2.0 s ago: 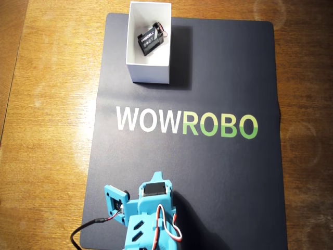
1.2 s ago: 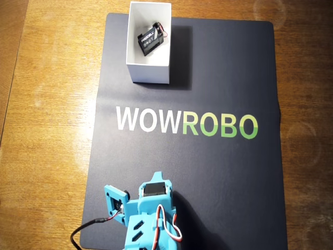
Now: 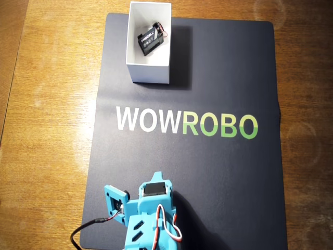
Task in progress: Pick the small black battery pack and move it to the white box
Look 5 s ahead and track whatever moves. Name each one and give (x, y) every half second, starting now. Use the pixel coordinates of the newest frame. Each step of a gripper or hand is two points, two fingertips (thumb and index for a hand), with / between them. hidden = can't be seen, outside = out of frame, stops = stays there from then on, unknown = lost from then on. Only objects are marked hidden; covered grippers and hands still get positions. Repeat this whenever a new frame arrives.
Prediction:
black battery pack: (151, 40) (151, 40) (151, 40) (151, 40) (151, 43) (140, 93) (130, 139) stops
blue robot gripper: (159, 172)/(158, 176) (159, 172)/(158, 176) (159, 172)/(158, 176) (159, 172)/(158, 176) (159, 172)/(158, 176) (159, 172)/(158, 176) (159, 172)/(158, 176) (159, 172)/(158, 176) (155, 171)/(155, 175) (145, 151)/(145, 156) (135, 136)/(136, 146)
human hand: outside outside outside outside (155, 54)/(144, 35) (149, 96)/(145, 68) (143, 135)/(146, 99) outside outside outside outside

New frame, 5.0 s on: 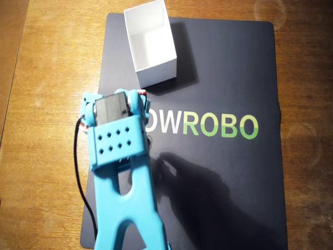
blue robot gripper: (135, 136)/(136, 146) (131, 131)/(133, 148) (127, 127)/(130, 149) (128, 127)/(129, 149) (128, 127)/(128, 149) (127, 128)/(128, 151) (127, 131)/(127, 151) (128, 133)/(127, 152) (128, 136)/(127, 152) (128, 124)/(127, 139) (130, 64)/(132, 78)

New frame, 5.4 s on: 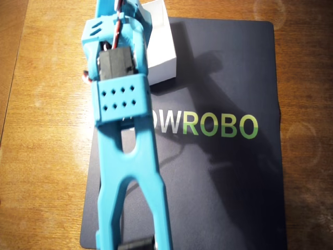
black battery pack: hidden hidden (150, 14) (148, 22) hidden hidden (140, 40) stops
blue robot gripper: (131, 17)/(135, 29) (137, 12)/(149, 20) (142, 15)/(157, 18) (140, 21)/(155, 23) (132, 26)/(155, 25) (131, 33)/(153, 36) (137, 68)/(143, 100) (147, 109)/(147, 144) (152, 138)/(151, 157) (153, 151)/(153, 164) (154, 162)/(154, 170)

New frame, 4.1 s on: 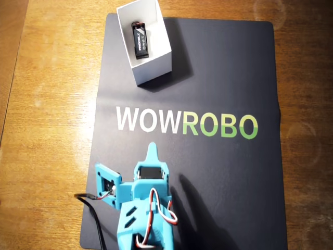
blue robot gripper: (152, 143)/(152, 159) (154, 154)/(153, 165) (155, 164)/(155, 171) (155, 170)/(155, 175) stops

